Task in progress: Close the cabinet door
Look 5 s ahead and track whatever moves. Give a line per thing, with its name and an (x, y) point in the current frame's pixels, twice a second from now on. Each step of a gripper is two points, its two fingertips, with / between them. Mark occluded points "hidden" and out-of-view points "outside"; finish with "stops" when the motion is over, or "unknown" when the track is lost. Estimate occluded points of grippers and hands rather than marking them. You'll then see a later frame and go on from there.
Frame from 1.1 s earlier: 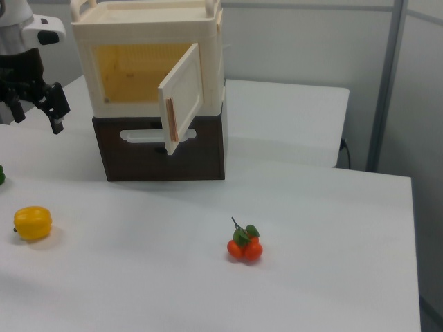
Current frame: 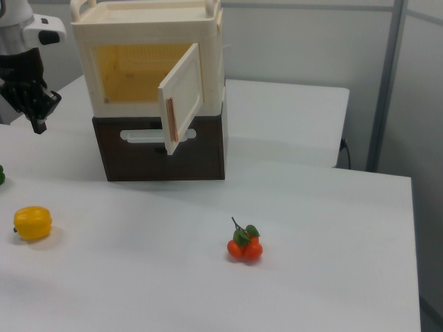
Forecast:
cream cabinet door: (183, 96) (183, 96) (183, 96) (183, 96) (183, 96) (171, 91) (159, 86) (149, 81) (148, 78) (148, 75) (147, 74)
gripper: (43, 132)/(43, 132) (59, 131)/(58, 131) (114, 122)/(114, 122) (168, 101)/(168, 101) (195, 103)/(195, 103) (170, 107)/(170, 107) (144, 103)/(143, 103) (132, 89)/(131, 89) (133, 79)/(133, 79) (138, 76)/(138, 76) (135, 91)/(133, 91)

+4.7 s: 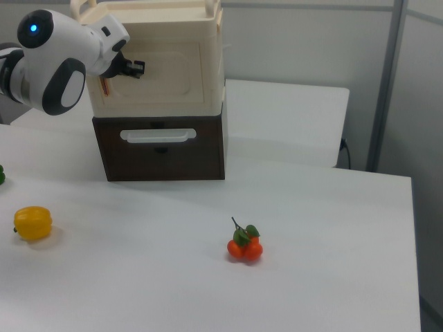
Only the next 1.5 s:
gripper: (139, 75)/(139, 75) (132, 118)/(119, 116) (100, 153)/(62, 139) (63, 141)/(31, 124)

